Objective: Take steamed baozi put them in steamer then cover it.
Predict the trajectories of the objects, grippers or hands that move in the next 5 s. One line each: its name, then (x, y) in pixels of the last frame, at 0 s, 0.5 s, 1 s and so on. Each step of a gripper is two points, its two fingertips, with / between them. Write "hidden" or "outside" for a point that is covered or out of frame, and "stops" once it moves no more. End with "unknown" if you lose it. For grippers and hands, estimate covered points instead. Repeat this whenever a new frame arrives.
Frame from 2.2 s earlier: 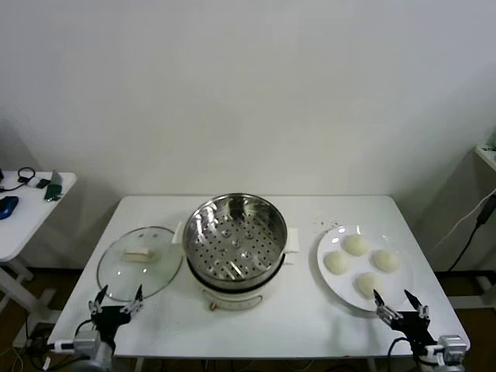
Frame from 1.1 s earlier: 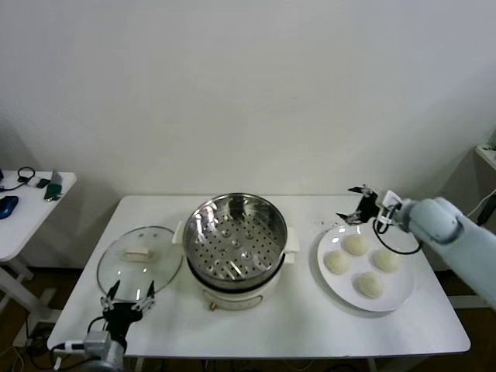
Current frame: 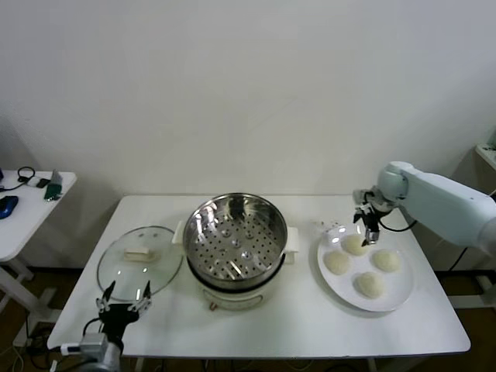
white baozi: (355, 245) (354, 244) (353, 244) (349, 230) (315, 195) (259, 182) (239, 208) (239, 221) stops
robot's right gripper: (357, 228)/(364, 251) (355, 230)/(362, 253) (356, 232)/(361, 251) (348, 211)/(355, 229) (281, 161)/(298, 178) (232, 188)/(255, 195) (231, 213)/(253, 217) (227, 217)/(252, 222) (244, 194)/(271, 208) (323, 202)/(338, 229) (348, 236)/(356, 264)

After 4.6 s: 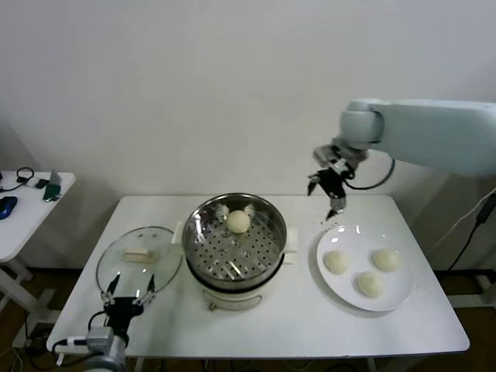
white baozi: (336, 262) (336, 262) (336, 262) (335, 262) (334, 261) (336, 244) (296, 196) (237, 209) (217, 229) (208, 243) (207, 243)
robot's right gripper: (333, 210)/(346, 237) (348, 240)/(355, 267) (344, 247)/(349, 273) (336, 247)/(340, 273) (335, 250)/(339, 268) (334, 223)/(340, 241) (273, 175)/(279, 195) (221, 211)/(228, 231) (208, 230)/(216, 248) (204, 225)/(215, 249) (260, 195)/(274, 220)

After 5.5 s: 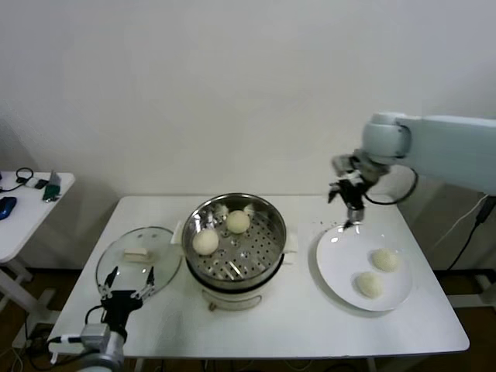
white baozi: (370, 284) (370, 284) (370, 284) (370, 284) (370, 284) (370, 284) (369, 282) (354, 251) (312, 204) (261, 234) (238, 251)
robot's right gripper: (351, 218)/(364, 245) (374, 256)/(386, 285) (373, 272)/(384, 301) (371, 269)/(381, 297) (371, 265)/(381, 294) (368, 269)/(378, 298) (367, 271)/(374, 293) (353, 231)/(364, 252) (277, 185)/(300, 200) (232, 234)/(258, 239) (223, 259)/(248, 261)

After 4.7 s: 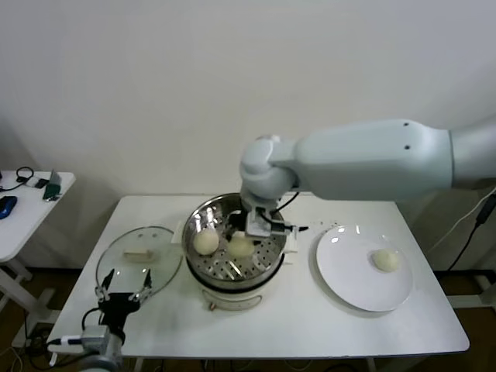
white baozi: (241, 246) (237, 254) (232, 262) (229, 267) stops
white baozi: (385, 260) (385, 260) (385, 260) (385, 260) (385, 260) (385, 260) (385, 260) (384, 257) (379, 244) (374, 231) (315, 187)
robot's left gripper: (113, 269)/(148, 269) (112, 269)/(147, 269) (112, 269)/(147, 269) (118, 266)/(152, 266) (123, 265)/(157, 266) (124, 270)/(157, 271) (127, 273)/(160, 274) (127, 274)/(160, 274) (125, 273)/(158, 274) (120, 270)/(154, 271) (120, 265)/(154, 265)
robot's right gripper: (229, 248)/(255, 251) (222, 263)/(247, 265) (216, 258)/(248, 261) (269, 198)/(296, 218) (360, 197)/(373, 225) (388, 228)/(398, 255) (388, 241)/(396, 267) (385, 245)/(392, 269) (385, 249)/(390, 267) (368, 215)/(374, 232) (306, 178)/(313, 197)

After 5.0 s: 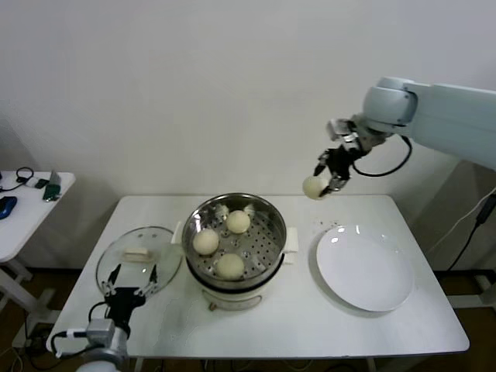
white baozi: (315, 187) (263, 206) (260, 229) (261, 241) stops
robot's left gripper: (120, 265)/(154, 265) (114, 260)/(149, 260) (113, 261)/(147, 260) (114, 262)/(148, 261) (114, 261)/(148, 261) (121, 255)/(155, 256) (125, 248)/(159, 251) (120, 245)/(154, 250) (108, 242)/(140, 253) (112, 242)/(128, 258) (125, 248)/(133, 264)
robot's right gripper: (306, 178)/(313, 197) (261, 202)/(268, 221) (259, 222)/(268, 240) (259, 230)/(270, 250) (254, 216)/(266, 243) (254, 135)/(245, 163) (336, 125)/(314, 141) (395, 167)/(367, 176) (416, 230)/(386, 234) (405, 264)/(373, 265) (404, 279)/(372, 278)

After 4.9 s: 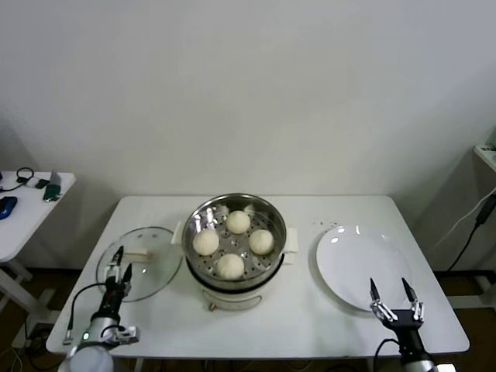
glass lid with cream handle: (139, 263) (139, 263) (139, 263) (139, 263) (139, 263) (136, 262) (121, 248) (118, 227) (153, 214) (186, 222) (220, 231)
robot's left gripper: (123, 247)/(132, 264) (132, 245)/(138, 262) (132, 240)/(137, 257) (134, 236)/(138, 253) (136, 241)/(138, 250) (137, 243)/(137, 245) (120, 227)/(121, 229) (108, 205)/(109, 206) (144, 185)/(145, 187) (202, 190)/(203, 192) (231, 203)/(231, 205)
robot's right gripper: (404, 277)/(372, 277) (406, 286)/(373, 285) (406, 293)/(373, 291) (408, 295)/(374, 294) (410, 295)/(376, 294) (410, 292)/(376, 291) (410, 290)/(376, 289) (408, 289)/(374, 289) (402, 288)/(369, 288) (398, 282)/(366, 282) (401, 278)/(368, 278)

